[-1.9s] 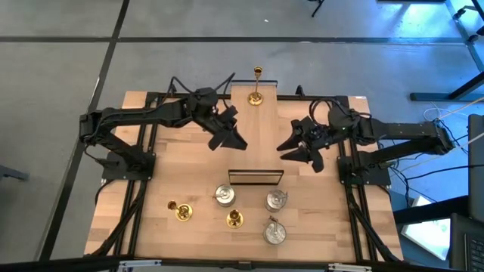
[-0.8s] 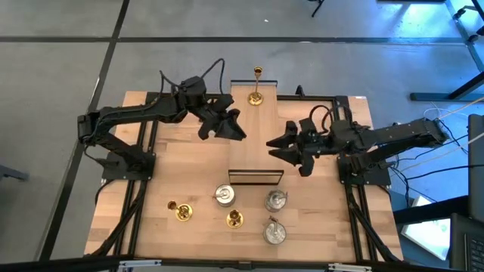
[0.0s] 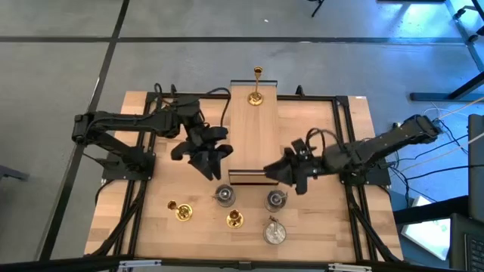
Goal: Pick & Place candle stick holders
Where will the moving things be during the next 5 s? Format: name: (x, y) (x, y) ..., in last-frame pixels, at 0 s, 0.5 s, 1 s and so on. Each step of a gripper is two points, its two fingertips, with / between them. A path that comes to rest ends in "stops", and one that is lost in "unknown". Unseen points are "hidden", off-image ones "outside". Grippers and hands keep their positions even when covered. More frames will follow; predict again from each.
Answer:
robot's right gripper: (265, 176)/(264, 171) (272, 196)/(273, 193) (274, 192)/(272, 188) (264, 210)/(272, 208) (266, 207)/(282, 208) (272, 200)/(289, 200) (267, 202)/(287, 202) (269, 199)/(290, 199) (270, 198)/(292, 198) (269, 201)/(290, 201) (266, 202)/(287, 200)

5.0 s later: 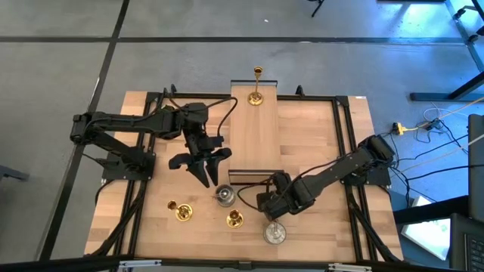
robot's left gripper: (216, 186)/(208, 188) (214, 201)/(205, 204) stops

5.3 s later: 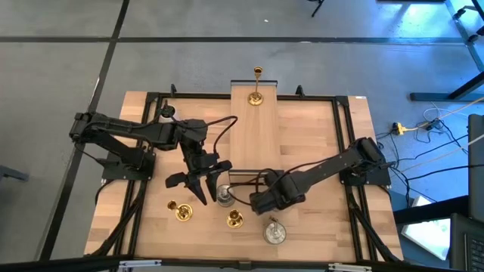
robot's left gripper: (214, 201)/(206, 204) (214, 202)/(206, 204) (216, 201)/(208, 204) (221, 193)/(214, 196) (219, 179)/(212, 182) (198, 187)/(189, 189) (207, 187)/(198, 190) (209, 188)/(201, 191) stops
robot's right gripper: (262, 203)/(283, 199) (244, 200)/(264, 198) (241, 193)/(260, 190) (241, 197)/(260, 191) (248, 206)/(266, 198) (245, 229)/(263, 221) (256, 238)/(274, 227) (257, 231)/(276, 223) (244, 234)/(261, 223) (266, 233)/(288, 234) (270, 236)/(292, 237)

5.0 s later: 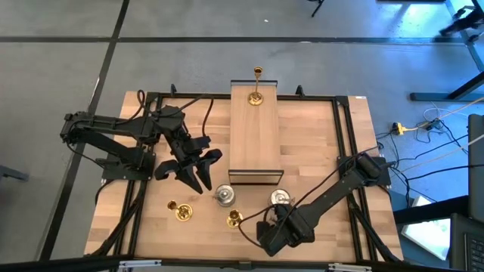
robot's right gripper: (270, 236)/(292, 237) (268, 236)/(290, 236) (266, 239)/(288, 238) (262, 236)/(283, 234) (257, 239)/(277, 236) (252, 239)/(272, 233) (261, 235)/(282, 232) (260, 228)/(281, 226) (264, 225)/(285, 223) (273, 231)/(295, 230) (270, 229)/(292, 228)

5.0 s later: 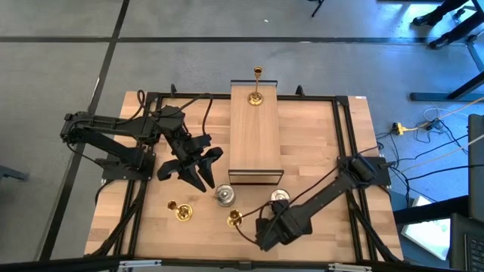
silver candlestick holder: hidden hidden hidden hidden hidden hidden (280, 227) (278, 223) (276, 218) (275, 213) (260, 189)
robot's right gripper: (270, 229)/(292, 228) (268, 223)/(289, 222) (268, 225)/(290, 224) (269, 228)/(290, 228) (269, 226)/(290, 226) (269, 226)/(289, 225) (268, 231)/(287, 230) (268, 237)/(287, 235) (269, 237)/(289, 231) (262, 221)/(282, 215) (252, 195)/(270, 189)

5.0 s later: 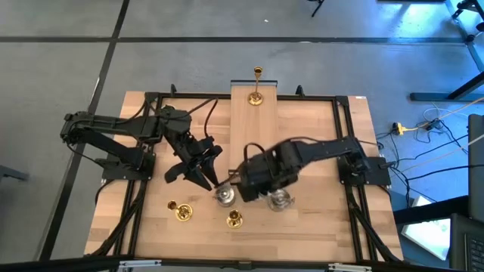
silver candlestick holder: (260, 189) (255, 153) (257, 140) (259, 127) (259, 125) (260, 125) (260, 125) (259, 125) (257, 124) (255, 120) (253, 119)
robot's left gripper: (217, 186)/(211, 190) (217, 185)/(211, 189) (225, 162)/(222, 166) (223, 128)/(223, 131) (226, 123)/(226, 126) (226, 125)/(227, 127) stops
robot's right gripper: (252, 195)/(270, 189) (246, 158)/(263, 152) (248, 134)/(264, 129) (252, 130)/(267, 123) (257, 132)/(270, 122) (258, 134)/(272, 123) (258, 133)/(272, 122) (259, 133)/(272, 122) (259, 130)/(270, 117) stops

